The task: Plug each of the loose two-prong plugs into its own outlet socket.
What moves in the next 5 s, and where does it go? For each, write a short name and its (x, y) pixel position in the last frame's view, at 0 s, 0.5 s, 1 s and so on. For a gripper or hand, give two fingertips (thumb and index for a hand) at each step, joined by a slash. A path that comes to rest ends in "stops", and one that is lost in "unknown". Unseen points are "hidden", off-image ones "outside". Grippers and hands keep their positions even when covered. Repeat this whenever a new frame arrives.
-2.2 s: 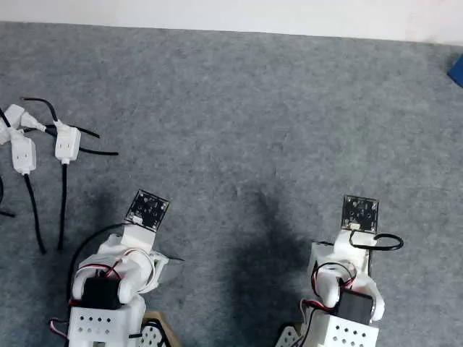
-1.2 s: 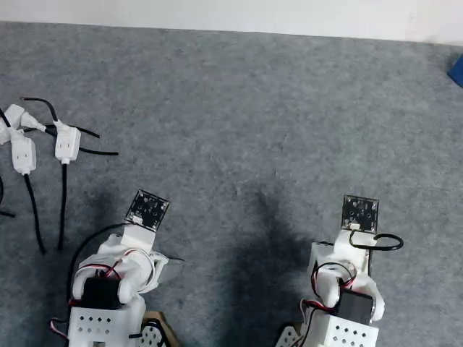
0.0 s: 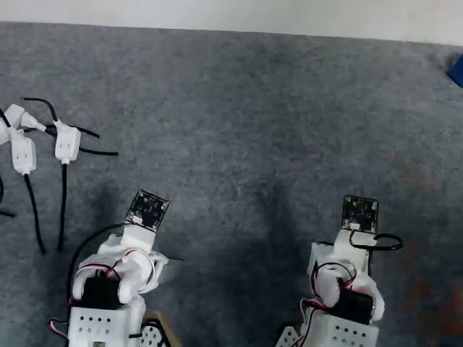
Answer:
white outlet socket with black cord: (65, 172) (83, 152) (174, 54) hidden hidden hidden hidden hidden hidden hidden hidden
white two-prong plug with black cord: (48, 111) (66, 93) (155, 4) hidden hidden hidden hidden hidden hidden hidden (218, 188)
white outlet socket with black cord: (28, 181) (27, 181) (18, 182) stops
human hand: outside (65, 113)/(49, 78) outside outside outside outside outside outside (336, 74)/(340, 47) (160, 61)/(154, 37) (18, 51)/(6, 29)

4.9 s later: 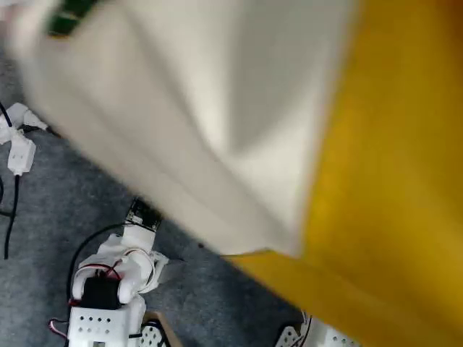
white outlet socket with black cord: (18, 182) hidden hidden hidden hidden hidden hidden hidden hidden (265, 159) (265, 159)
white two-prong plug with black cord: (9, 123) hidden hidden hidden hidden hidden hidden hidden hidden (237, 181) (237, 181)
human hand: (18, 51)/(6, 29) outside outside outside outside outside (203, 151)/(204, 127) (50, 127)/(40, 104) (208, 90)/(197, 65) (365, 54)/(353, 25) outside

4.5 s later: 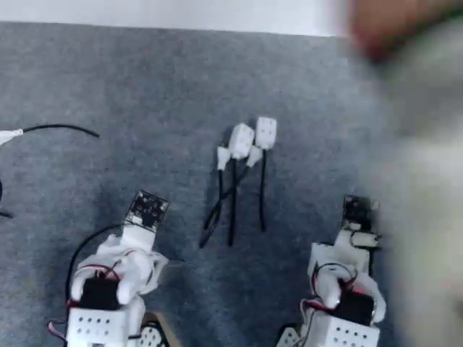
white outlet socket with black cord: hidden hidden hidden hidden (242, 71) hidden hidden hidden hidden (200, 173) (200, 173)
white two-prong plug with black cord: (39, 132) (39, 132) (39, 132) (39, 132) (39, 132) (54, 101) (69, 71) (81, 47) hidden hidden hidden
human hand: (365, 54)/(353, 25) outside outside outside (269, 76)/(268, 47) (180, 78)/(178, 49) (91, 80)/(88, 51) (20, 81)/(16, 52) outside outside outside

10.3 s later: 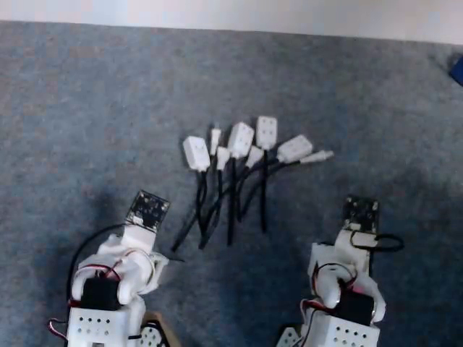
white outlet socket with black cord: hidden hidden hidden hidden (205, 142) (192, 153) (170, 172) (162, 179) stops
human hand: outside outside outside outside (208, 145)/(201, 117) (194, 147)/(190, 121) (172, 152)/(170, 129) outside outside outside outside

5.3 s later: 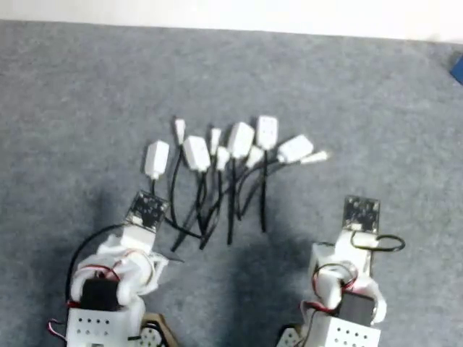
right gripper: (346, 237)/(353, 239) (346, 237)/(353, 239) (346, 237)/(353, 239) (346, 237)/(353, 239) (346, 237)/(353, 239) (346, 237)/(353, 239) (346, 237)/(353, 239) (346, 237)/(353, 239) (346, 237)/(353, 239) (338, 237)/(345, 237) (326, 236)/(333, 236)

